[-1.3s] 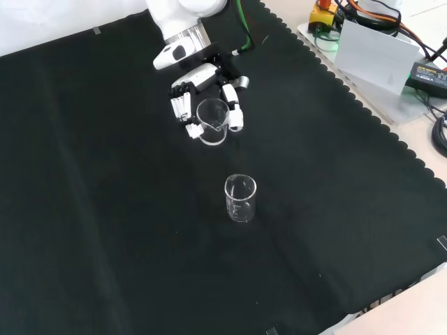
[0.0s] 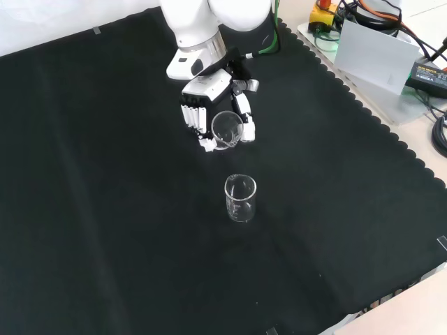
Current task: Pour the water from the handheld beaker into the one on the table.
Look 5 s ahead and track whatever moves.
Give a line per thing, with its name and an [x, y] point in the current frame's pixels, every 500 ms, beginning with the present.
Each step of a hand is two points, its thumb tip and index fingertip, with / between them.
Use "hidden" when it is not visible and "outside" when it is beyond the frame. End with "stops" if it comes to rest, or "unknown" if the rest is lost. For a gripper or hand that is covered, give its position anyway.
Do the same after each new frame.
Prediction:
clear glass beaker: [226, 131] [229, 135] [231, 140] [230, 144] [229, 149] [229, 151] [231, 151] [233, 152] [234, 152] [235, 153] [237, 155]
white five-fingered robot hand: [248, 139]/[211, 148] [251, 144]/[214, 154] [252, 149]/[215, 160] [251, 154]/[214, 164] [250, 159]/[213, 168] [250, 161]/[213, 170] [251, 161]/[214, 171] [252, 161]/[215, 171] [253, 161]/[216, 171] [254, 161]/[217, 172] [256, 163]/[220, 175]

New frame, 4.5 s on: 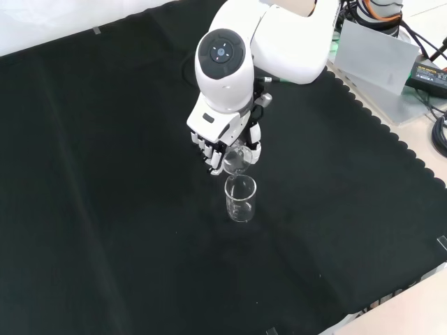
clear glass beaker: [235, 153] [237, 155] [239, 157] stops
white five-fingered robot hand: [254, 161]/[217, 172] [256, 163]/[220, 175] [257, 164]/[221, 177] stops

